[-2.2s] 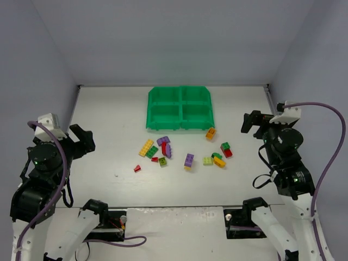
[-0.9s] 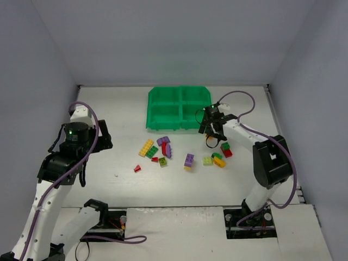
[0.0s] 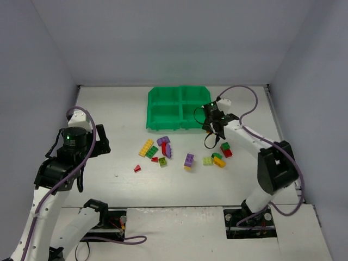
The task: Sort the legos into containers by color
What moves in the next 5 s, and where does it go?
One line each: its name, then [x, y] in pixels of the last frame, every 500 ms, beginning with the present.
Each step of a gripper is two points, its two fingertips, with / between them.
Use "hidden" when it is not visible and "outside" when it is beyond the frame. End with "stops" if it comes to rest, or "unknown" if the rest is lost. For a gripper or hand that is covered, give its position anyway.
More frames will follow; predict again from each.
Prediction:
orange rounded lego brick: [209, 129] [205, 75] [193, 86] [195, 89] [199, 96] [201, 99] stops
long yellow lego brick: [146, 147] [146, 147] [146, 147] [146, 147] [146, 147] [146, 147] [146, 147] [146, 147] [146, 147] [146, 149] [160, 122]
robot's left gripper: [89, 144]/[107, 140] [94, 143]/[111, 140] [94, 145]/[111, 141] [96, 145]/[113, 141] [103, 146]/[120, 142] [107, 146]/[124, 143] [107, 148]/[122, 146] [132, 142]/[144, 142] [146, 143]/[156, 145] [150, 144]/[152, 145] [148, 108]/[151, 109]
robot's right gripper: [207, 127]/[212, 128] [201, 77]/[206, 77] [190, 88]/[194, 88] [189, 89]/[193, 88] [187, 94]/[198, 92] [177, 97]/[186, 93] [158, 127]/[168, 125] [189, 121]/[201, 121] [198, 125]/[211, 126] [201, 126]/[214, 126] [205, 124]/[217, 125]

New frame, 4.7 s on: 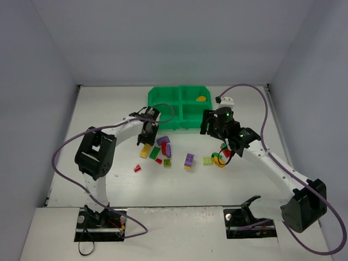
long yellow lego brick: [146, 150] [167, 108] [185, 81] [189, 84] [187, 95] [186, 98] stops
robot's left gripper: [148, 144]/[151, 145] [157, 85]/[160, 86] [187, 76]/[190, 76] [190, 77]/[192, 78] [187, 82]/[194, 83] [174, 71]/[187, 73] [147, 119]/[160, 121] [141, 133]/[155, 135] [138, 143]/[151, 145] [134, 150]/[147, 152] [134, 167]/[142, 168]
robot's right gripper: [202, 126]/[214, 127] [208, 123]/[221, 124] [212, 123]/[224, 124] [209, 129]/[221, 131] [208, 131]/[220, 132] [211, 138]/[218, 139] [212, 153]/[223, 156] [211, 158]/[217, 160] [201, 146]/[205, 147] [196, 145]/[203, 145] [203, 143]/[210, 144]

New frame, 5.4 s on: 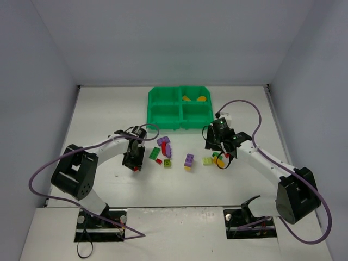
small red lego piece: [159, 161] [159, 161] [159, 161] [159, 161] [159, 161] [159, 161] [159, 161] [159, 161] hidden [155, 168] hidden
robot's left gripper: [136, 170]/[139, 170] [149, 124]/[149, 124] [165, 89]/[165, 89] [166, 93]/[169, 93] [157, 103]/[163, 104] [155, 144]/[161, 145] [159, 151]/[164, 155] [159, 156]/[162, 162] [161, 160]/[163, 165] [161, 166]/[162, 167] [163, 159]/[164, 160]

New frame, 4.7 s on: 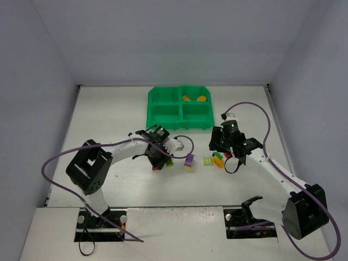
small red lego piece: [155, 168] hidden hidden hidden [166, 101] stops
robot's left gripper: [160, 167]/[161, 168] [164, 142]/[165, 143] [162, 89]/[163, 89] [169, 85]/[170, 85] [164, 84]/[170, 86] [147, 102]/[156, 104] [143, 143]/[156, 147] [151, 151]/[160, 155] [151, 146]/[154, 147] [164, 105]/[167, 106] [163, 106]/[171, 111]

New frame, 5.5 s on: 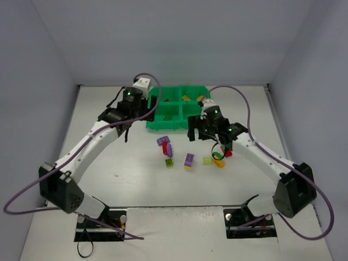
purple lego brick: [163, 141] [163, 141] hidden hidden hidden hidden hidden [194, 118] stops
robot's left gripper: [137, 110]/[152, 112] [110, 140]/[126, 140] [105, 145]/[122, 144] [106, 145]/[123, 144] [112, 144]/[128, 143] [120, 146]/[135, 147] [139, 154]/[153, 158] [164, 159]/[174, 166] [169, 159]/[177, 166] [167, 163]/[170, 166] [161, 119]/[165, 120]
robot's right gripper: [188, 135]/[203, 132] [158, 141]/[172, 133] [155, 145]/[168, 139] [156, 146]/[164, 141] [173, 108]/[183, 106] [187, 113]/[198, 113] [185, 108]/[202, 108] [203, 119]/[221, 119] [215, 123]/[233, 125] stops

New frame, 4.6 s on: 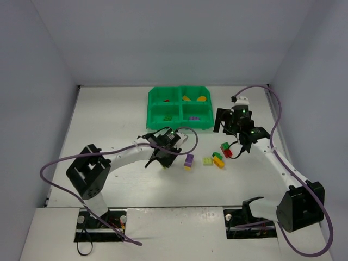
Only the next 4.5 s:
olive green square lego brick: [165, 165] hidden [163, 109] [163, 112] hidden hidden hidden hidden hidden hidden
light lime lego brick: [207, 161] [207, 161] [207, 161] [207, 161] [207, 161] [207, 161] hidden hidden hidden [169, 96]
robot's left gripper: [166, 162]/[169, 164] [157, 107]/[162, 108] [163, 106]/[167, 107] [163, 109]/[168, 110] [160, 103]/[170, 106] [185, 132]/[194, 140] [205, 155]/[211, 164] [204, 161]/[208, 169] [200, 159]/[202, 162] [164, 99]/[168, 100]
robot's right gripper: [215, 125]/[233, 127] [214, 126]/[232, 127] [215, 126]/[233, 128] [216, 130]/[233, 132] [216, 130]/[234, 132] [231, 127]/[247, 132] [238, 128]/[254, 136] [240, 128]/[255, 136] [240, 128]/[255, 136] [237, 129]/[252, 136]

